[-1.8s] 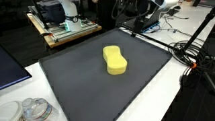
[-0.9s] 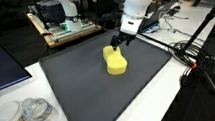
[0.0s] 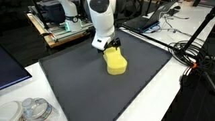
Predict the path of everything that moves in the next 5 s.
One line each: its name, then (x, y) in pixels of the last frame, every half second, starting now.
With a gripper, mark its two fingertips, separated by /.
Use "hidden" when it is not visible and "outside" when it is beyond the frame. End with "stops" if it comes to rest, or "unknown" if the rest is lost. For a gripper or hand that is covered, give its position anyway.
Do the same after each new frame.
yellow sponge: (115, 60) (115, 60) (115, 59) (111, 45) (108, 32) (104, 19) (106, 8) (107, 3) (109, 4) (90, 31) (84, 44)
gripper: (103, 53)/(115, 50) (104, 56)/(114, 51) (106, 54)/(110, 51) (107, 48)/(108, 47) (100, 36)/(101, 35) (93, 14)/(94, 14) outside outside outside outside outside

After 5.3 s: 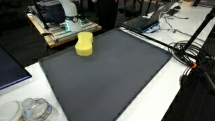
gripper: outside (97, 1)/(104, 3) (100, 9)/(108, 9) (99, 16)/(108, 16) (94, 17)/(103, 18) (90, 15)/(100, 15) (82, 18)/(92, 16) (70, 24)/(80, 18) (66, 28)/(74, 19) (65, 29)/(73, 21) (64, 37)/(72, 27)

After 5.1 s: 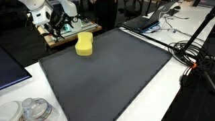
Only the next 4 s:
gripper: (63, 38)/(72, 28) (66, 45)/(74, 34) (74, 48)/(81, 36) (81, 48)/(85, 36) (88, 46)/(91, 34) (95, 41)/(99, 31) (100, 35)/(106, 27) (100, 27)/(108, 23) (90, 22)/(100, 18)

